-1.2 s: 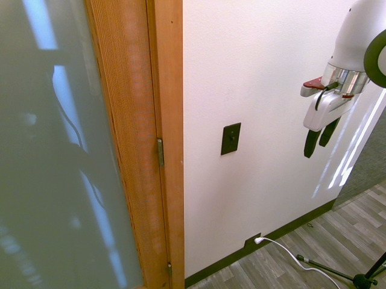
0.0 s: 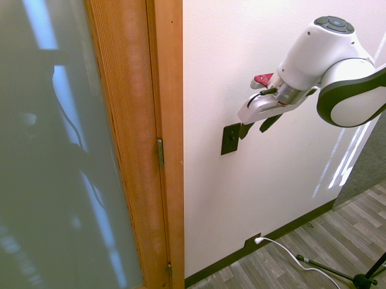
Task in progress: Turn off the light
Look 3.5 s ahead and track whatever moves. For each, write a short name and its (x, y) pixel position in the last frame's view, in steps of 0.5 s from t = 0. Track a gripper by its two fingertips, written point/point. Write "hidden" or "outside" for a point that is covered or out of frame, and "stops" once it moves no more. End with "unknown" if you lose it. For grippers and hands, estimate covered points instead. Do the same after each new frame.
robot gripper: (241, 138)/(262, 132) (237, 138)/(254, 132) (234, 138)/(246, 133) (231, 138)/(240, 134) (231, 140)/(238, 138) (232, 142)/(235, 141) (234, 141)/(237, 140) (254, 152)/(256, 151)

